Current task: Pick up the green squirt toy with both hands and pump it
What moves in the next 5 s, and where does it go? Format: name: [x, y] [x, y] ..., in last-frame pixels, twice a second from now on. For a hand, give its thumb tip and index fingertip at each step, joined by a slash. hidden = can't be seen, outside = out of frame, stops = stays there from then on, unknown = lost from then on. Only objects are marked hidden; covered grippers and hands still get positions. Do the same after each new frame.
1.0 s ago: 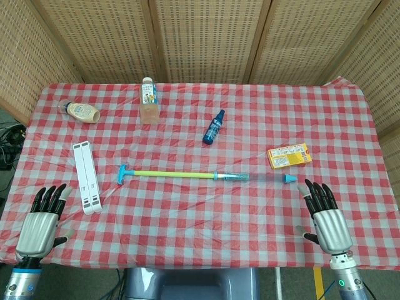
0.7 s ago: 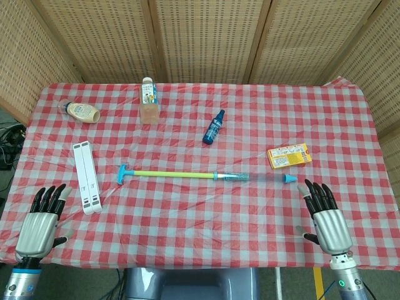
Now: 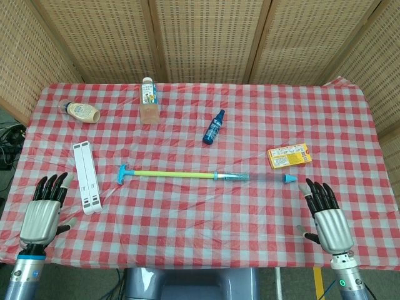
green and blue squirt toy: [208, 176] [208, 176] [208, 176] [208, 176] [208, 176] [208, 176] [207, 176] [209, 175] [213, 157] [213, 156] [211, 159]
left robot hand: [76, 219]/[72, 175] [95, 181]/[94, 165] [119, 167]/[121, 158] [127, 173]/[129, 164] [131, 176]/[133, 168] [133, 177]/[135, 169] [134, 178]/[135, 170] [134, 174]/[136, 166] [132, 161]/[133, 152] [125, 156]/[126, 148] [123, 158]/[124, 149]
right robot hand: [298, 226]/[299, 185] [301, 223]/[304, 182] [306, 219]/[309, 178] [307, 219]/[310, 178] [307, 218]/[311, 177] [307, 218]/[312, 176] [307, 218]/[312, 176] [306, 217]/[312, 176] [303, 210]/[312, 169] [293, 194]/[297, 159] [290, 181]/[293, 156]

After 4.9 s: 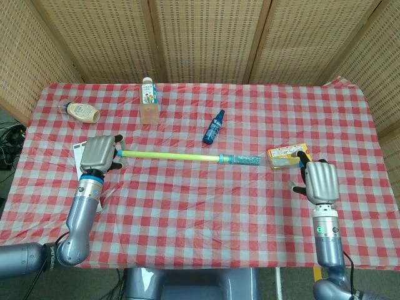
green and blue squirt toy: [211, 158] [212, 161] [210, 160] [209, 161] [208, 161] [208, 162] [205, 163] [205, 161] [206, 163] [206, 164] [201, 169]
left robot hand: [123, 158]/[124, 149] [124, 159]/[125, 150] [122, 159]/[123, 151] [121, 160]/[122, 152] [122, 162]/[122, 153] [131, 164]/[133, 156] [141, 163]/[142, 155] [152, 162]/[153, 154] [160, 164]/[161, 156] [162, 165]/[163, 157] [153, 169]/[156, 144]
right robot hand: [289, 182]/[292, 156] [293, 177]/[297, 157] [299, 174]/[302, 158] [298, 173]/[302, 158] [297, 170]/[300, 159] [284, 170]/[286, 160] [268, 170]/[269, 161] [258, 169]/[258, 160] [253, 171]/[253, 161] [252, 172]/[252, 163] [262, 181]/[262, 150]

